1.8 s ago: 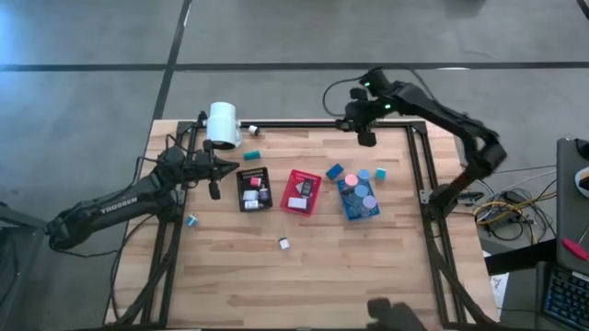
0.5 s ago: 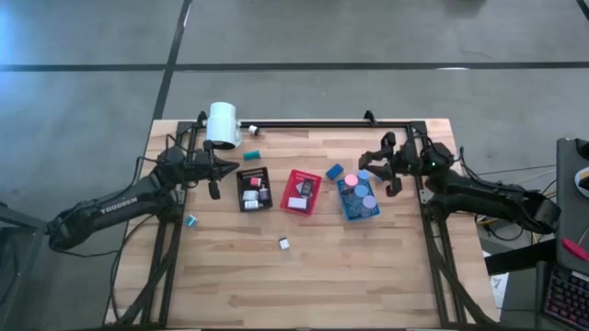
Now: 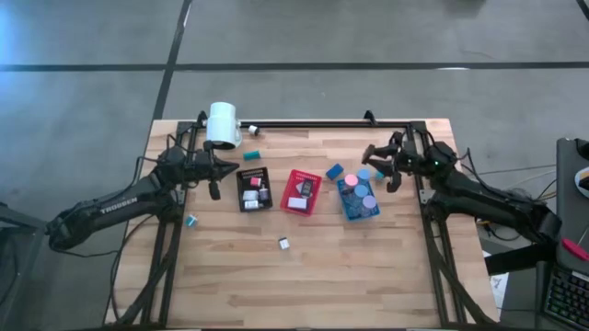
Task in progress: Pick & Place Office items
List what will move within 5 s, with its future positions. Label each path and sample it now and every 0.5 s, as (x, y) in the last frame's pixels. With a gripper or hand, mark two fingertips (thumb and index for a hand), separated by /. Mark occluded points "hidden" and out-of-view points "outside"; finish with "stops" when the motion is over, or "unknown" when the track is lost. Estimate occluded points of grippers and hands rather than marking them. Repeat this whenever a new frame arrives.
small black block: (368, 154) (374, 162) (368, 159) (360, 156) (341, 159) (312, 170) hidden hidden hidden hidden (298, 196)
robot's right gripper: (365, 158)/(366, 152) (372, 166)/(372, 159) (370, 166)/(371, 160) (370, 162)/(371, 155) (341, 160)/(341, 153) (308, 181)/(308, 174) (301, 194)/(301, 188) (302, 197)/(303, 190) (302, 199)/(302, 190) (302, 200)/(303, 188) (295, 190)/(294, 178)

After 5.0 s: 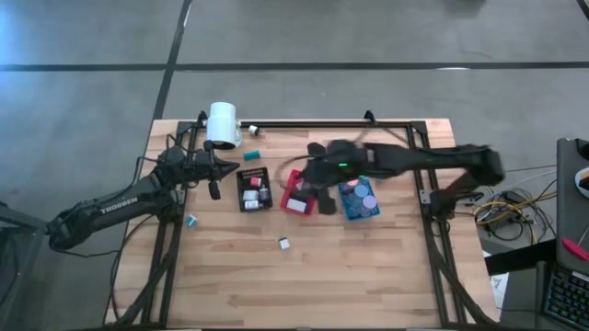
hand on the left: outside outside outside outside outside (229, 316)/(225, 305) (235, 301)/(231, 287) (233, 296)/(230, 281) (232, 296)/(229, 280) (233, 298)/(230, 283) (234, 299)/(230, 285)
robot's left gripper: (240, 165)/(240, 166) (240, 165)/(240, 166) (239, 165)/(240, 166) (241, 128)/(241, 128) (262, 113)/(262, 113) (273, 121)/(273, 122) (265, 119)/(262, 128) (256, 123)/(251, 136) (256, 126)/(251, 138) (254, 130)/(249, 139) (254, 126)/(251, 132)
robot's right gripper: (296, 191)/(294, 179) (347, 177)/(347, 176) (366, 176)/(366, 175) (367, 178)/(367, 177) (367, 178)/(367, 178) (375, 182)/(375, 181) (372, 187)/(372, 187) stops

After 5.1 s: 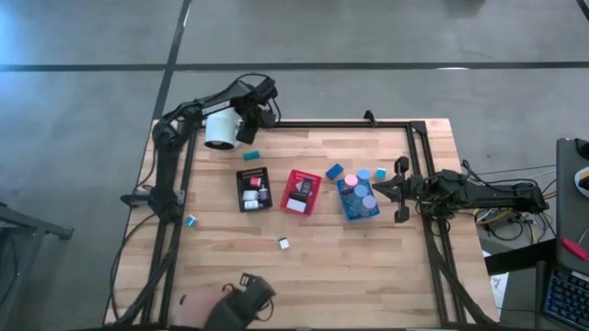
small white sharpener: hidden hidden (240, 139) (231, 163) (229, 175) (229, 177) (229, 172) (232, 164) (245, 172) hidden hidden
robot's left gripper: (255, 124)/(252, 130) (260, 105)/(261, 114) (242, 135)/(243, 143) (235, 163)/(235, 170) (234, 171)/(234, 179) (234, 173)/(234, 181) (234, 174)/(234, 181) (235, 155)/(236, 162) (252, 171)/(253, 178) (253, 181)/(255, 188) (253, 180)/(254, 189)

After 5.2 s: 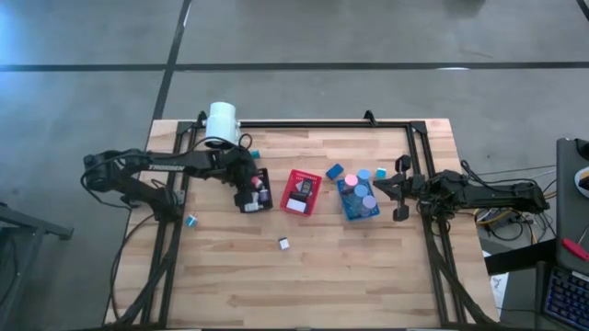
robot's left gripper: (252, 178)/(255, 191) (258, 162)/(259, 177) (245, 176)/(245, 177) (244, 183)/(244, 184) stops
robot's right gripper: (373, 183)/(373, 183) (373, 183)/(373, 183) (372, 185)/(372, 184) (367, 187)/(367, 187) (365, 188)/(365, 188) (365, 185)/(365, 184) (364, 167)/(364, 167) (350, 157)/(350, 156) (333, 167)/(333, 162) (329, 180)/(327, 167) (332, 180)/(332, 167)

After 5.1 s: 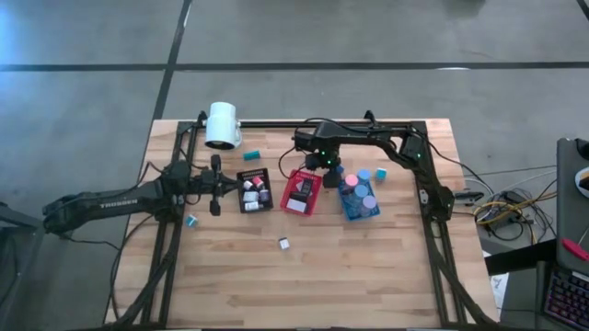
dark blue block: (335, 171) (336, 170) (339, 168) (336, 161) (341, 159) (353, 163) (365, 167) (369, 169) (368, 170) (368, 171) (356, 168)
robot's right gripper: (333, 181)/(332, 168) (332, 179)/(331, 167) (332, 175)/(331, 168) (333, 169)/(332, 162) (305, 154)/(305, 146) (341, 144)/(341, 134) (373, 165)/(373, 156) (372, 173)/(372, 165) (370, 176)/(370, 168) (370, 176)/(370, 167) (369, 170)/(369, 162)

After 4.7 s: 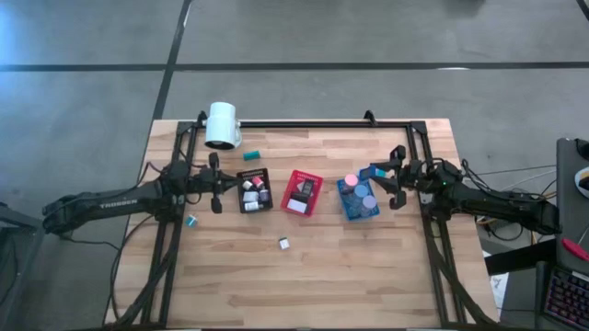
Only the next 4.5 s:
dark blue block: (367, 172) (349, 166) (333, 165) (321, 172) (308, 179) (301, 184) stops
robot's right gripper: (370, 174)/(370, 165) (360, 167)/(360, 158) (322, 167)/(322, 159) (296, 179)/(296, 171) (294, 189)/(295, 182) (296, 192)/(296, 183) (304, 183)/(303, 171) (370, 157)/(368, 147) (397, 167)/(397, 167) (383, 176)/(383, 176)

